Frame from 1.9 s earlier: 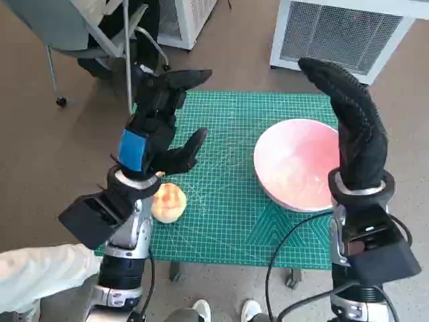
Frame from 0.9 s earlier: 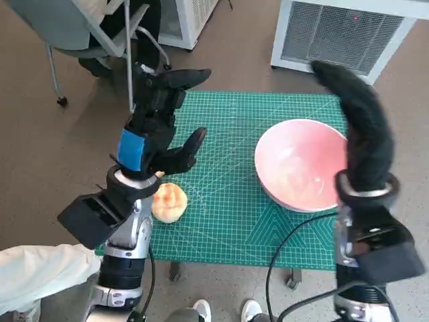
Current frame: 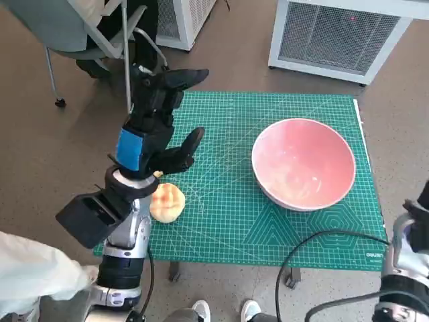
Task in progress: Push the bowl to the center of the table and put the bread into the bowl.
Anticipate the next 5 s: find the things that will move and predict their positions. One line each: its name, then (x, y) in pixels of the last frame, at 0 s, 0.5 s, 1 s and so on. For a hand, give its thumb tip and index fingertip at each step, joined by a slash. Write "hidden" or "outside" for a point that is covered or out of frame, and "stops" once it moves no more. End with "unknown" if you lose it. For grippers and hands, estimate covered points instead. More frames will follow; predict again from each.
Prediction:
pink bowl: (305, 165) (305, 165) (305, 165) (305, 165) (289, 158) (271, 155) (260, 155) stops
hand on the left: (202, 129)/(207, 72) (200, 128)/(206, 72) (194, 126)/(198, 69) (188, 128)/(192, 70) (179, 131)/(182, 75) (168, 133)/(170, 76) (158, 134)/(155, 81) (127, 136)/(114, 85) (121, 160)/(115, 110) (129, 174)/(130, 126) (138, 182)/(140, 136)
hand on the right: outside (418, 150)/(428, 127) (374, 157)/(418, 144) (357, 152)/(391, 138) (335, 143)/(366, 127) (316, 137)/(345, 120) (305, 130)/(336, 112) (328, 101)/(340, 70) (347, 91)/(315, 39) (341, 103)/(301, 54) (337, 107)/(295, 59)

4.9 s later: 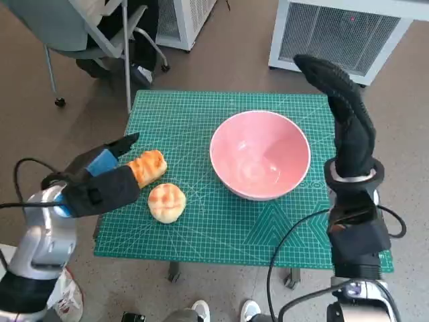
oblong orange bread: (140, 172) (141, 171) (141, 170) (141, 166) (148, 153) (167, 127) (192, 98) (223, 119) (255, 141) (264, 150) (264, 156)
hand on the left: (136, 182)/(138, 135) (144, 181)/(147, 138) (152, 179)/(156, 140) (153, 175)/(160, 140) (156, 165)/(167, 130) (177, 145)/(189, 104) (206, 121)/(221, 72) (232, 141)/(254, 101) (258, 162)/(286, 130) (255, 169)/(292, 130) (234, 167)/(273, 117)
hand on the right: (337, 107)/(296, 58) (335, 108)/(292, 59) (332, 109)/(289, 60) (332, 111)/(289, 63) (333, 113)/(291, 65) (334, 114)/(292, 65) (334, 114)/(295, 66) (337, 117)/(297, 69) (339, 120)/(299, 73) (341, 121)/(302, 73) (343, 120)/(305, 72)

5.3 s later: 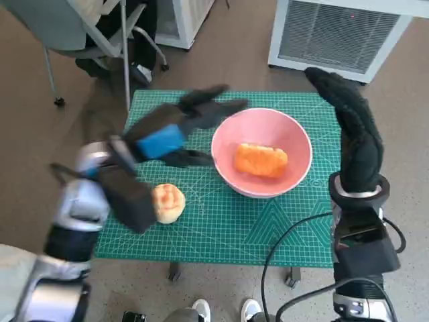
oblong orange bread: (261, 160) (265, 152) (264, 157) stops
round bread bun: (168, 203) (168, 203) (168, 203) (168, 203) (168, 202) (166, 202) (167, 188) (199, 166) (248, 145) (253, 151) (247, 164)
hand on the left: (213, 161)/(247, 103) (166, 178)/(194, 123) (161, 202)/(191, 152) (163, 217)/(195, 172) (162, 223)/(194, 186) (161, 219)/(189, 192) (164, 204)/(188, 179) (194, 183)/(220, 158) (242, 164)/(272, 140) (253, 159)/(286, 126) (255, 157)/(291, 113)

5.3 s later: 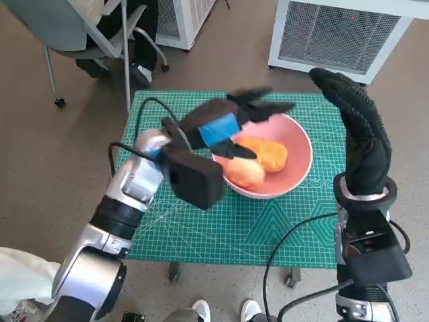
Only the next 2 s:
round bread bun: (244, 172) (258, 180) stops
hand on the left: (255, 156)/(294, 105) (253, 122)/(269, 53) (234, 118)/(240, 56) (224, 118)/(229, 58) (220, 117)/(227, 57)
hand on the right: (350, 121)/(311, 72) (350, 116)/(312, 65) (347, 109)/(310, 56) stops

